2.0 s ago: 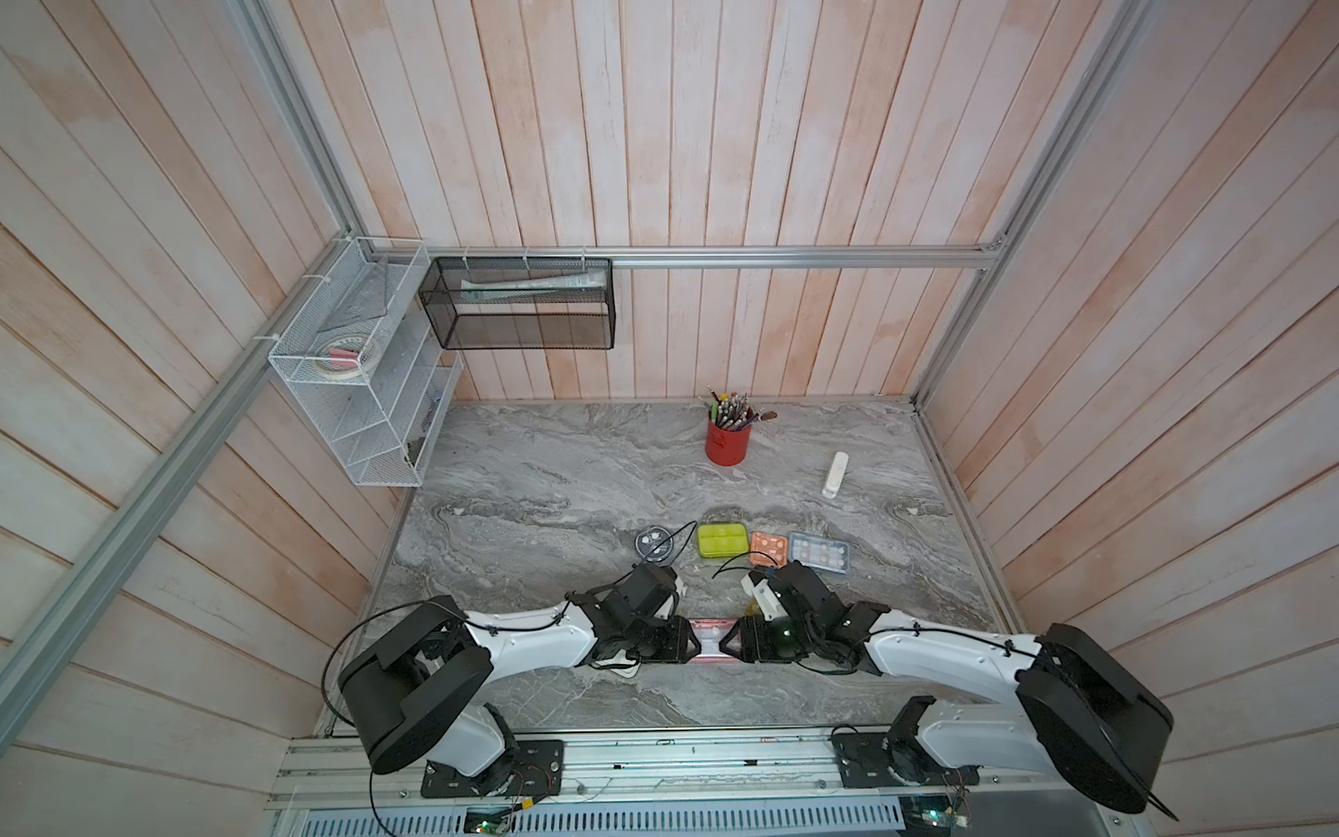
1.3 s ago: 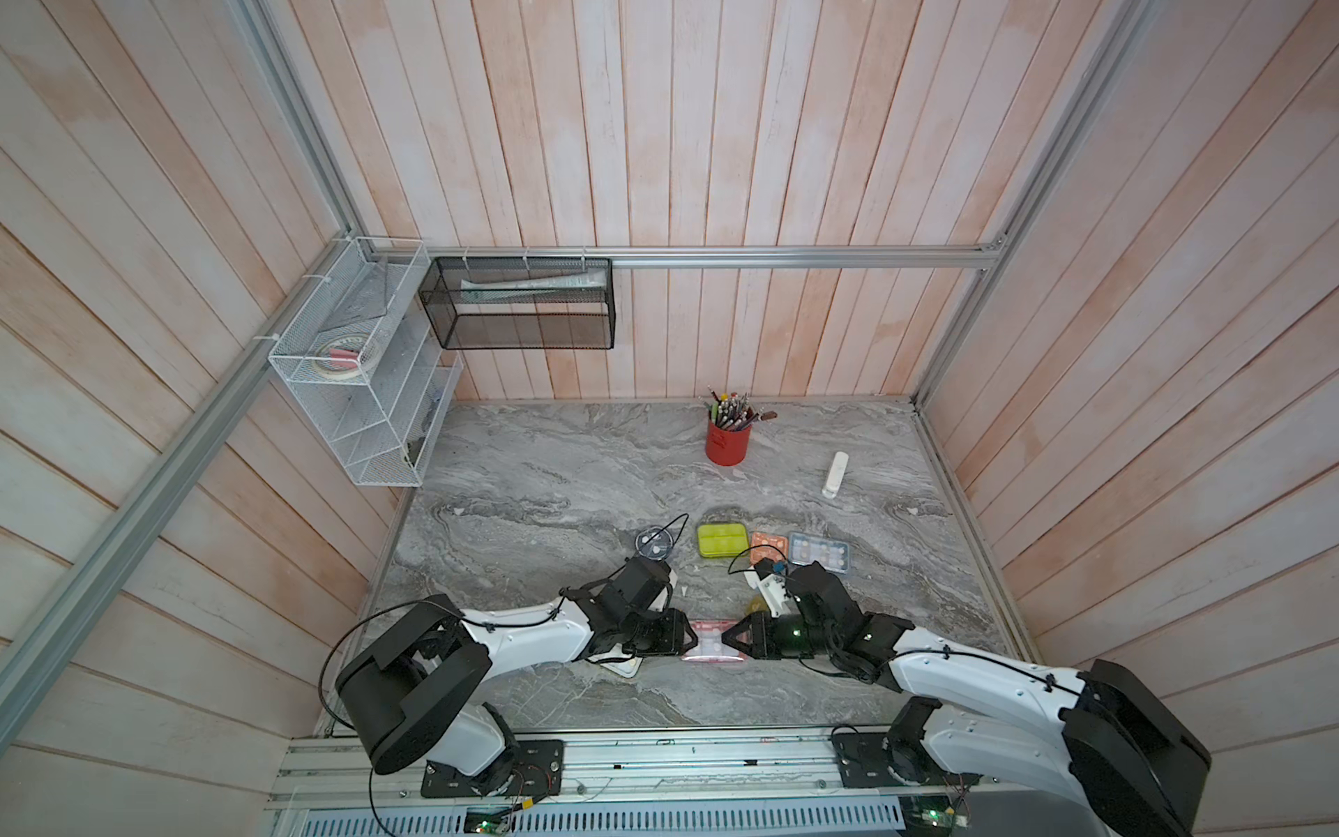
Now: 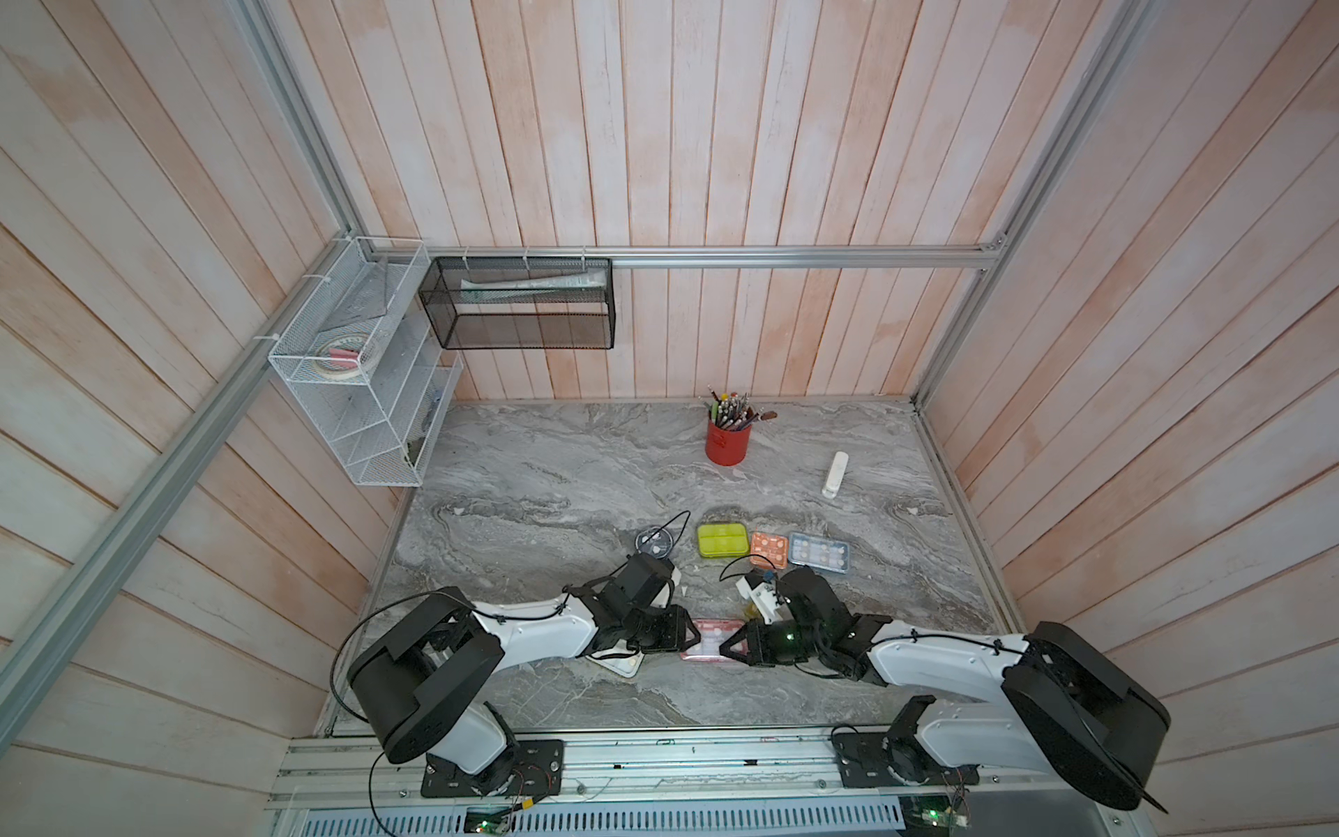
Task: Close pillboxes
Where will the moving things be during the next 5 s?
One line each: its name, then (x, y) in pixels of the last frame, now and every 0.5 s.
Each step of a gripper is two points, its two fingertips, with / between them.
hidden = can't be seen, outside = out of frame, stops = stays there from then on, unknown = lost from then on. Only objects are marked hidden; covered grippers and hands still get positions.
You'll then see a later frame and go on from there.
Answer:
robot's left gripper: (682, 641)/(700, 639) (683, 640)/(699, 639) (683, 640)/(699, 639) (682, 640)/(699, 639) (684, 640)/(700, 639) (682, 640)/(703, 639) (680, 597)/(702, 596) (621, 609)/(644, 605) (590, 654)/(618, 640) (577, 680)/(612, 656) (591, 677)/(629, 650)
robot's right gripper: (721, 651)/(722, 651) (717, 647)/(717, 647) (715, 645)/(716, 645) (719, 602)/(723, 601) (743, 609)/(757, 610) (743, 610)/(762, 612) (735, 603)/(754, 605) (711, 593)/(729, 595) (683, 593)/(699, 595) (659, 587)/(673, 589) (653, 596)/(667, 599)

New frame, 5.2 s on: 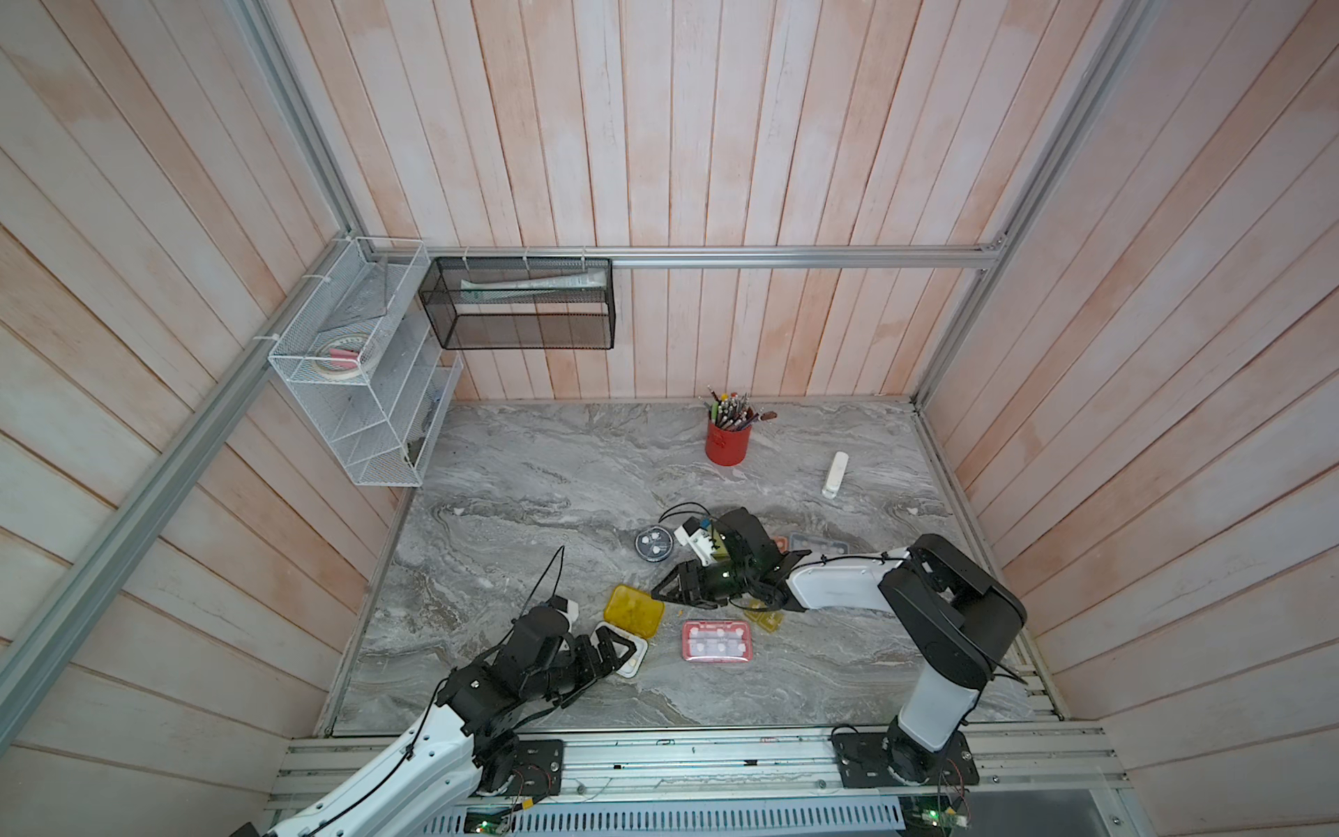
robot's left gripper: (599, 675)/(634, 649) (617, 680)/(648, 653) (632, 671)/(662, 644) (625, 671)/(660, 649) (596, 664)/(634, 641) (586, 658)/(625, 635) (598, 641)/(634, 620) (607, 637)/(640, 616) (608, 637)/(641, 616) (588, 639)/(625, 615) (601, 649)/(632, 622)
robot's right gripper: (652, 596)/(666, 599) (651, 595)/(666, 598) (651, 595)/(666, 598) (651, 596)/(665, 599) (645, 591)/(659, 595) (642, 590)/(656, 593) (641, 588)/(654, 592) (638, 588)/(651, 592) stops

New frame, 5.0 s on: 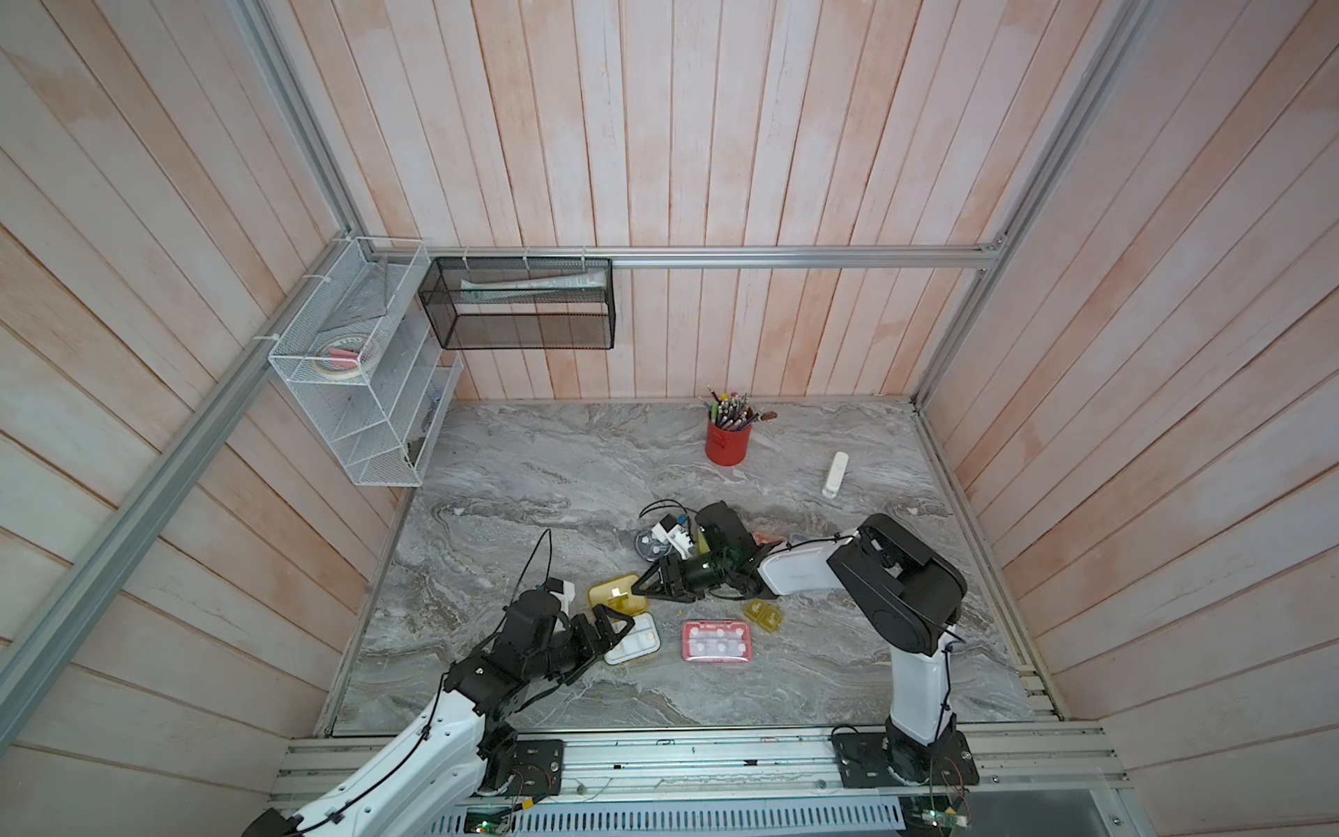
robot's left gripper: (601, 649)/(632, 622) (606, 646)/(636, 619) (606, 645)/(636, 619) (606, 645)/(636, 619) (605, 644)/(635, 619) (597, 651)/(629, 624) (599, 652)/(632, 626) (601, 648)/(634, 622) (604, 640)/(638, 615) (600, 622)/(637, 600) (603, 643)/(636, 619)
robot's right gripper: (632, 592)/(644, 596) (627, 587)/(636, 591) (630, 592)/(639, 597) (630, 592)/(639, 596) (638, 566)/(653, 565) (647, 580)/(664, 579) (647, 583)/(664, 582) (652, 591)/(669, 590) stops

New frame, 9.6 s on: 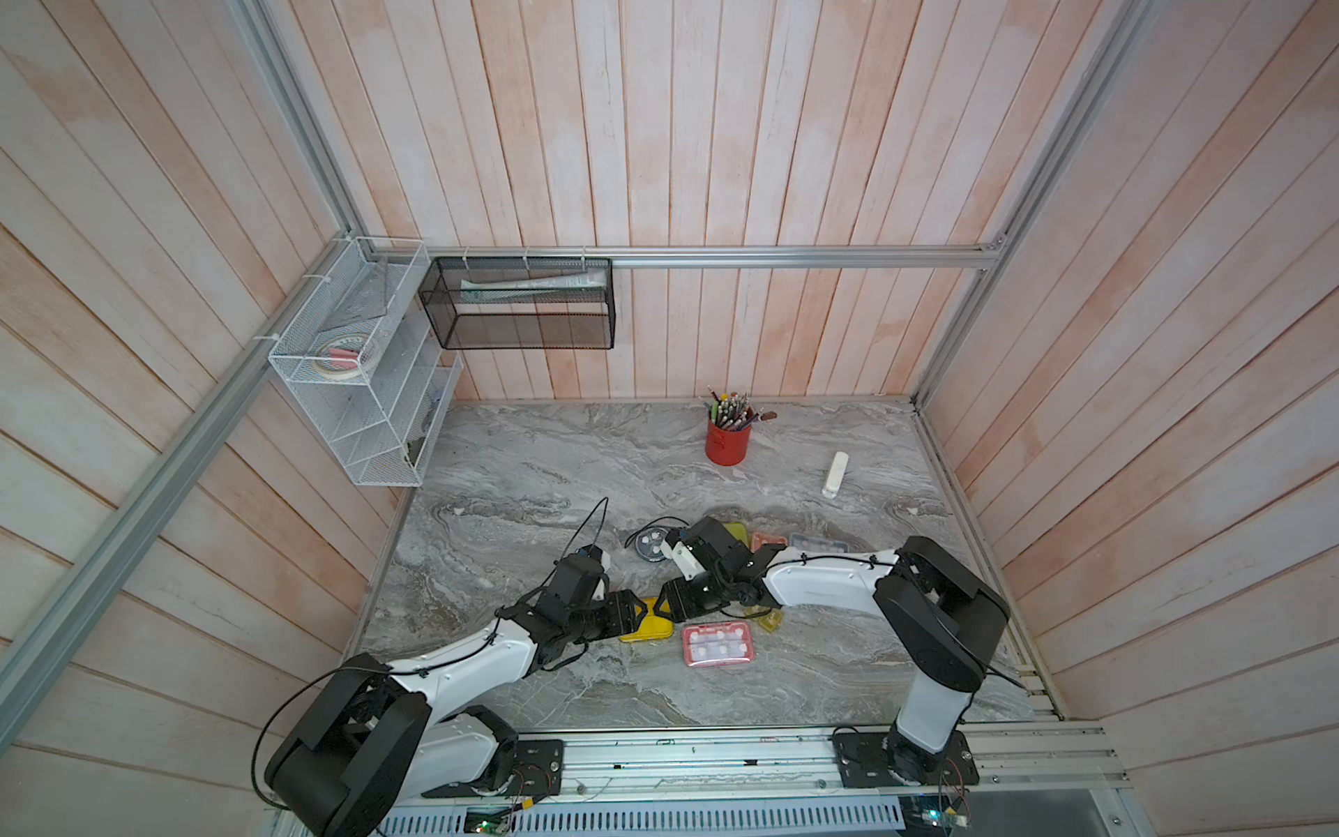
robot's left gripper: (616, 620)/(645, 613) (614, 622)/(642, 614) (617, 622)/(645, 615) (617, 622)/(645, 615) (617, 622)/(646, 616) (618, 627)/(648, 622) (620, 632)/(648, 626) (623, 638)/(648, 633) (626, 641)/(650, 637) (612, 660)/(643, 653) (612, 658)/(640, 646)

